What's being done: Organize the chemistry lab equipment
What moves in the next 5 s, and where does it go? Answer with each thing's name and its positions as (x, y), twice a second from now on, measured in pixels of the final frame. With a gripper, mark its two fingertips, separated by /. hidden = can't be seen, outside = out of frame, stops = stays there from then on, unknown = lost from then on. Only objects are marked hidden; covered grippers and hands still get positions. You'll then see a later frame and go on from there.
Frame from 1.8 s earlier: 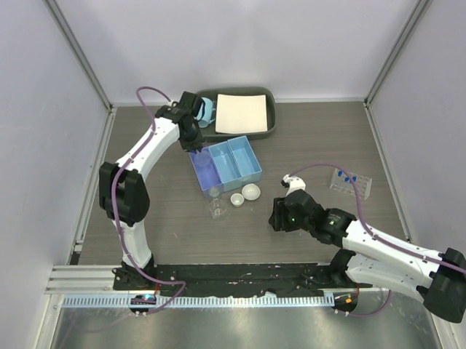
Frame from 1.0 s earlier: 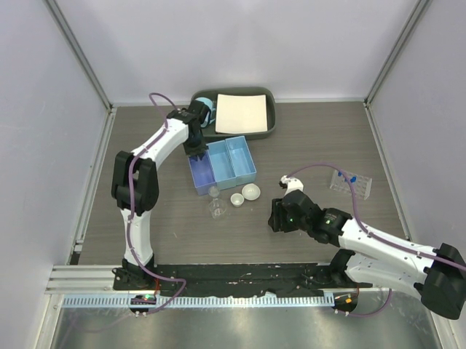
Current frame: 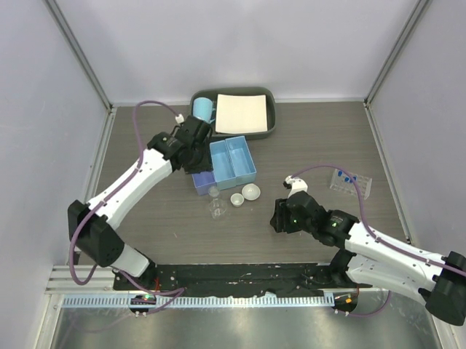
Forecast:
clear glass flask: (217, 209) (217, 209) (217, 209) (217, 209) (215, 210) (217, 199) (208, 172) (203, 171) (202, 174) stops
robot's left gripper: (200, 170)/(210, 169) (208, 204)/(219, 203) (208, 209)/(220, 208) (209, 212)/(217, 212) (210, 214)/(211, 214) (211, 195)/(212, 195) (198, 168)/(199, 168) (196, 167)/(196, 167) (196, 174)/(197, 174) (199, 177)/(199, 177) (199, 179)/(201, 178)

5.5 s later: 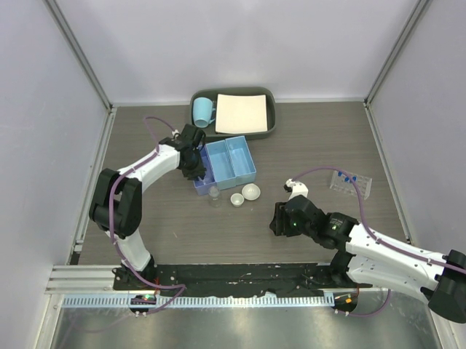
white evaporating dish: (251, 192) (251, 192) (251, 192) (251, 192) (251, 192) (251, 192) (251, 192) (251, 192) (252, 194) (241, 180) (235, 158)
robot's left gripper: (198, 179)/(202, 177) (197, 176)/(199, 176) (196, 175)/(199, 174) (195, 176)/(199, 175) (192, 171)/(198, 169) (197, 175)/(212, 172) (187, 196)/(210, 192) (182, 207)/(204, 204) (181, 211)/(202, 210) stops
robot's right gripper: (271, 226)/(282, 224) (271, 226)/(282, 224) (271, 226)/(282, 224) (271, 226)/(282, 224) (270, 226)/(282, 225) (260, 214)/(276, 211) (262, 193)/(276, 196) (251, 194)/(261, 199) (256, 196)/(256, 196) (245, 187)/(245, 187) (243, 158)/(243, 158)

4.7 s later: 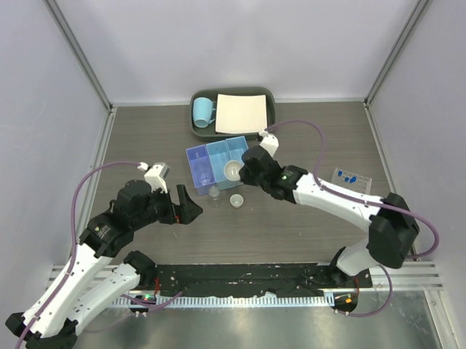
blue three-compartment organizer: (221, 165) (221, 165) (221, 166) (224, 170) (230, 179) (231, 185) stops
clear funnel: (199, 161) (199, 161) (199, 161) (203, 162) (213, 165) (217, 166) (216, 165) hidden hidden (218, 166) (218, 166)
small glass bottle: (214, 196) (214, 196) (214, 196) (214, 196) (213, 202) (212, 205) stops
white evaporating dish: (234, 170) (238, 155) (242, 152) hidden hidden hidden hidden hidden hidden (249, 199) (249, 199)
small white crucible: (236, 201) (236, 201) (236, 201) (236, 201) (234, 212) (229, 225) (224, 229) (219, 230) (216, 230) hidden hidden
robot's left gripper: (180, 207)/(202, 209) (181, 208)/(203, 210) (181, 209)/(203, 210) (181, 209)/(203, 211) (182, 210)/(203, 213) (182, 210)/(204, 213) (182, 210)/(203, 213) (182, 210)/(204, 213) (182, 210)/(204, 213) (171, 208)/(191, 213) (167, 208)/(186, 214)
robot's right gripper: (243, 172)/(243, 172) (248, 152)/(248, 152) (250, 160)/(250, 160) (250, 176)/(250, 176) (257, 194)/(258, 194) (255, 199)/(255, 199) (250, 199)/(255, 195) (250, 188)/(259, 182) (229, 213)/(239, 206) (217, 237)/(227, 227) (209, 235)/(218, 225)

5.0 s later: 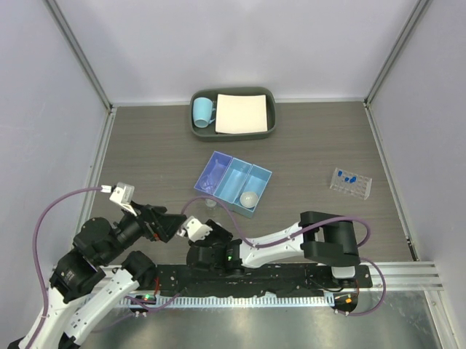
small white crucible: hidden hidden (216, 231) (214, 231) hidden hidden hidden (266, 169) (261, 173) (254, 179) (257, 179)
robot's right gripper: (209, 235)/(218, 225) (211, 232)/(220, 223) (213, 241)/(222, 231) (218, 237)/(227, 228) (214, 232)/(223, 223) (216, 226)/(217, 225) (222, 222)/(224, 221) (269, 171)/(271, 171) (261, 177)/(263, 177) (258, 182)/(259, 182) (261, 181)/(263, 181)

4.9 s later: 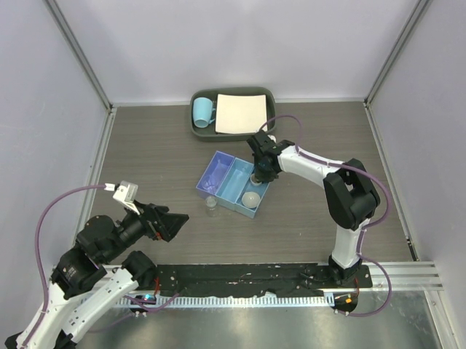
robot's left gripper: (169, 207)/(188, 214) (169, 207)/(188, 214) (171, 207)/(191, 213) (179, 206)/(203, 206) (193, 204)/(218, 205) (202, 201)/(227, 206) (201, 200)/(225, 206) (202, 201)/(225, 207) (202, 205)/(220, 209) (205, 205)/(217, 208) (213, 203)/(226, 207)
robot's right gripper: (261, 181)/(262, 181) (259, 178)/(266, 177) (263, 169)/(271, 169) (252, 170)/(269, 167) (265, 199)/(283, 194) (266, 208)/(284, 203) stops

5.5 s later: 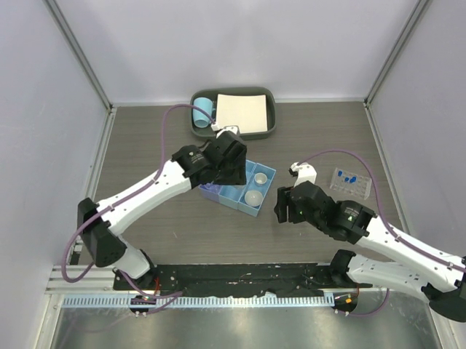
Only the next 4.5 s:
robot's left gripper: (230, 180)/(244, 180) (234, 179)/(247, 175) (235, 181)/(246, 173) (227, 185)/(236, 176) (228, 189)/(237, 180) (233, 188)/(243, 178) (233, 187)/(246, 174) (234, 176)/(252, 162) (213, 168)/(240, 159) (185, 165)/(215, 165)
robot's right gripper: (276, 209)/(293, 205) (281, 208)/(298, 205) (280, 209)/(297, 207) (279, 213)/(296, 209) (279, 214)/(295, 210) (279, 214)/(295, 210) (279, 214)/(295, 210) (278, 207)/(297, 204) (267, 195)/(293, 191) (263, 169)/(292, 169)

